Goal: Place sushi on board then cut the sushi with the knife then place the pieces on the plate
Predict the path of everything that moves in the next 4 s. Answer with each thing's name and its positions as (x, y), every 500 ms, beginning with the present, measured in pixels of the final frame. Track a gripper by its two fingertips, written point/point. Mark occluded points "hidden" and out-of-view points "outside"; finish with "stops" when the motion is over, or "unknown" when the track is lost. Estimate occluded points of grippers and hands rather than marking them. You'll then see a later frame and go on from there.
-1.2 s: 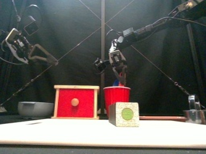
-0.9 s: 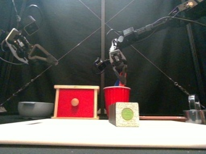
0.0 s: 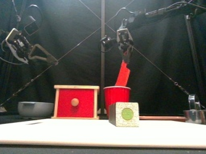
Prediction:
red plastic knife: (123, 73) (127, 50) (128, 40) (132, 44) (130, 56) (124, 69) (124, 68) (125, 70) (125, 71)
robot's left gripper: (51, 61)/(51, 61) (54, 57)/(54, 57) (58, 50)/(58, 50) (60, 42)/(60, 42) (62, 51)/(55, 42) (75, 68)/(70, 60) (89, 76)/(86, 70) (90, 76)/(87, 70) (91, 75)/(88, 71)
robot's right gripper: (123, 61)/(123, 62) (130, 40)/(130, 41) (138, 31)/(138, 32) (148, 36)/(147, 38) (148, 49)/(147, 50) (143, 59)/(142, 61) (144, 58)/(143, 60) (144, 60)/(143, 61) (144, 61)/(143, 63)

